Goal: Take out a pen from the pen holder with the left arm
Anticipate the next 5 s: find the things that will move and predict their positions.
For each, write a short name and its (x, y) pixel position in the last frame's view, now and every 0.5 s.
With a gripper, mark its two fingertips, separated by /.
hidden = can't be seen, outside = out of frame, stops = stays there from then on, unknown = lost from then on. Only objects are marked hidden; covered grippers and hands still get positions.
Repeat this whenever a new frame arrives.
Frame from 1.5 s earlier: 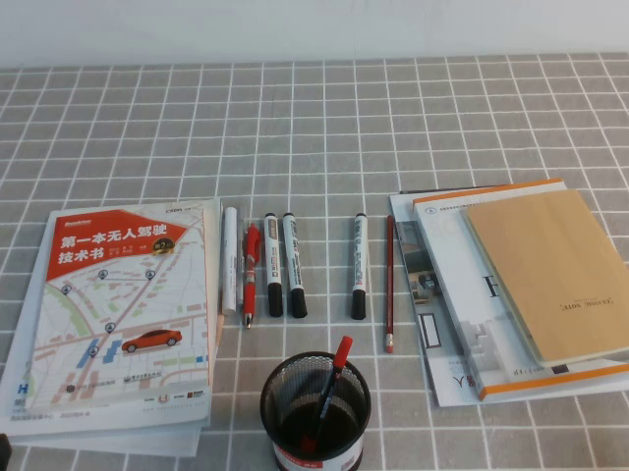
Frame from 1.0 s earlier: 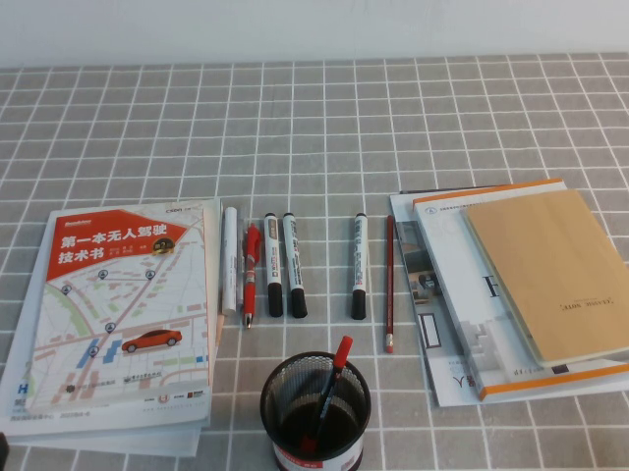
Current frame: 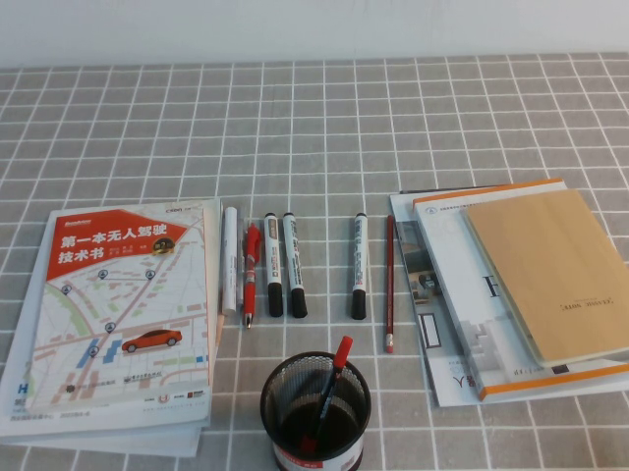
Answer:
black robot gripper: outside outside (226, 277)/(233, 285) (161, 277)/(169, 285) (187, 335)/(195, 347) (226, 381)/(234, 393) (198, 410)/(209, 426) (258, 383)/(278, 404) (304, 349)/(339, 400) (327, 313)/(373, 375) (331, 304)/(380, 354)

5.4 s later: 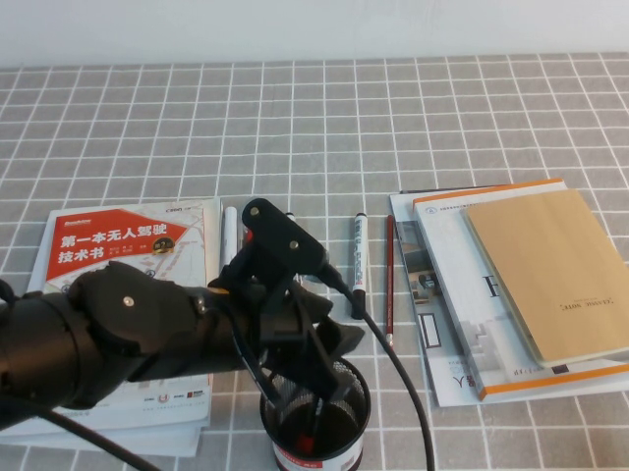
red and black capped pen: (320, 395) (319, 386) (324, 332) (329, 278) (334, 224) (331, 261) (332, 269) (336, 275) stops
white marker with black cap: (360, 266) (360, 266) (360, 266) (360, 266) (360, 266) (360, 266) (360, 266) (361, 266) (374, 267) (382, 267) (382, 267)
black robot gripper: (332, 305)/(363, 333) (360, 293)/(369, 304) (356, 249)/(368, 258) (353, 204)/(367, 212) (349, 160)/(367, 166) (341, 201)/(358, 208) (332, 213)/(347, 218) (329, 223)/(351, 224) (330, 172)/(353, 172) outside outside

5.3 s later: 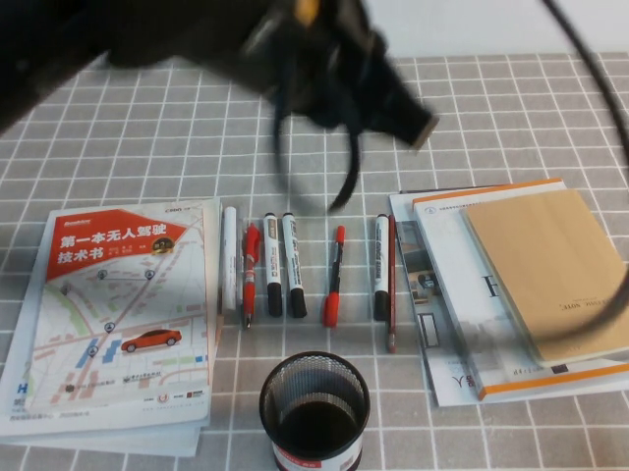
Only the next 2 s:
black robot gripper: outside (130, 250)/(138, 265) (18, 324)/(24, 338) outside outside

